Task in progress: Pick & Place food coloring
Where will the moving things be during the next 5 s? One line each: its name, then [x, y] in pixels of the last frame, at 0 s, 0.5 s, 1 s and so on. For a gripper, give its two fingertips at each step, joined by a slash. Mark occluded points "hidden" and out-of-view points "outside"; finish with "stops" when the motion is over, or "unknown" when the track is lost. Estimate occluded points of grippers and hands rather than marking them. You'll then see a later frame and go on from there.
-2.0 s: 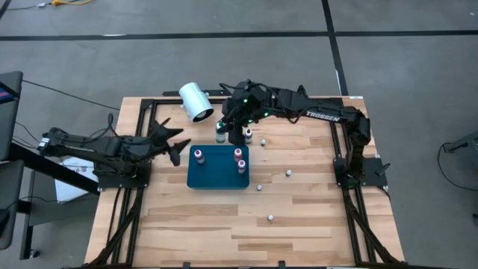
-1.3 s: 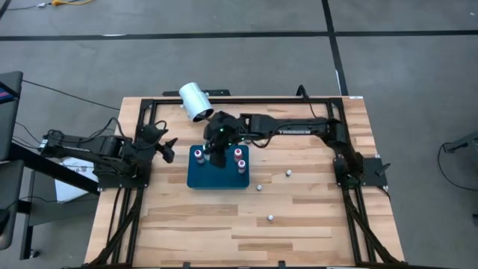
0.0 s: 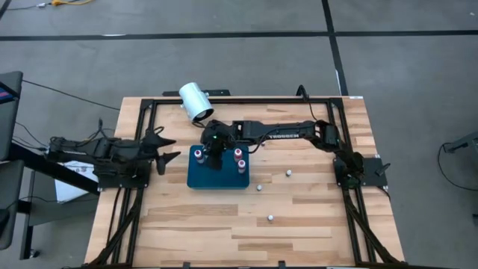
robot's right gripper: [205, 152]/[206, 147] [205, 150]/[206, 145] [207, 151]/[209, 146] [208, 153]/[210, 148] [208, 154]/[210, 147] [206, 151]/[208, 145] [208, 152]/[210, 146] [210, 144]/[211, 138] [246, 130]/[248, 124] [253, 137]/[255, 131] [260, 135]/[262, 129]

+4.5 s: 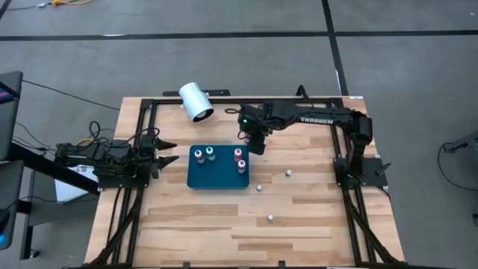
blue food coloring bottle: [248, 137] [248, 137] [248, 137] [248, 137] [248, 137] [248, 137] [248, 137] [248, 137] [248, 136] [244, 129] [234, 134]
robot's right gripper: [253, 137]/[255, 131] [260, 135]/[262, 129] [252, 137]/[254, 131] [249, 133]/[252, 128] [249, 136]/[252, 128] [248, 137]/[252, 128] [246, 136]/[249, 127] [246, 140]/[250, 132] [246, 138]/[248, 132] [242, 130]/[244, 124] [232, 131]/[234, 124]

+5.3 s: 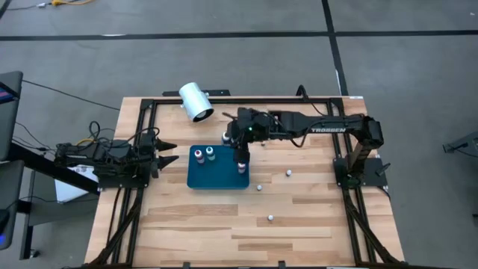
blue food coloring bottle: [226, 139] [225, 144] [225, 144] [225, 148] [223, 152] [222, 155] hidden hidden hidden hidden [221, 158]
robot's right gripper: [225, 142]/[226, 134] [224, 146]/[226, 139] [224, 144]/[227, 138] [225, 147]/[229, 142] [218, 154]/[223, 149] [220, 153]/[224, 147] [220, 156]/[224, 151] [220, 156]/[223, 150] [219, 157]/[223, 150] [217, 157]/[222, 149] [216, 146]/[219, 139]

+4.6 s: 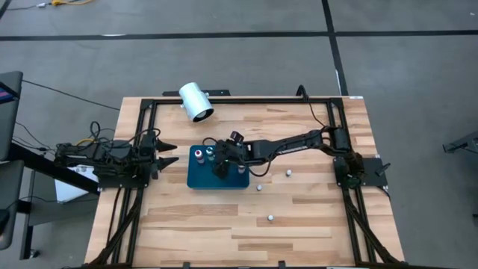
robot's right gripper: [215, 156]/[220, 148] [220, 141]/[222, 134] [254, 137]/[256, 131] [254, 137]/[256, 132] [256, 145]/[259, 140] [266, 142]/[269, 137] [283, 152]/[287, 148] [294, 171]/[297, 166] [294, 177]/[297, 172] [293, 175]/[296, 170] [291, 174]/[294, 169]

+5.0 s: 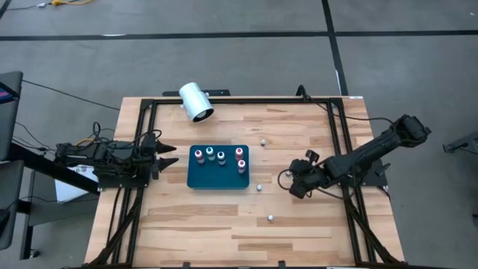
small white bottle cap: [288, 173] hidden hidden hidden hidden hidden hidden hidden hidden hidden [252, 167]
robot's right gripper: [291, 174]/[294, 169] [289, 175]/[291, 170] [286, 173]/[288, 168] [284, 172]/[286, 167] [284, 170]/[285, 167] [286, 172]/[287, 169] [285, 172]/[287, 169] [282, 172]/[284, 170] [270, 173]/[271, 170] [259, 173]/[259, 170] [251, 169]/[250, 166]

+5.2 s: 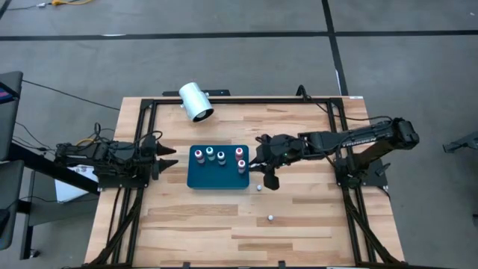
small white bottle cap: [250, 167] [231, 169] hidden hidden hidden hidden hidden hidden hidden hidden hidden
robot's right gripper: [249, 169]/[249, 166] [229, 170]/[229, 167] [209, 174]/[210, 171] [209, 174]/[211, 171] [213, 175]/[214, 172] [217, 173]/[218, 171] [217, 171]/[219, 168] [219, 174]/[221, 171] stops

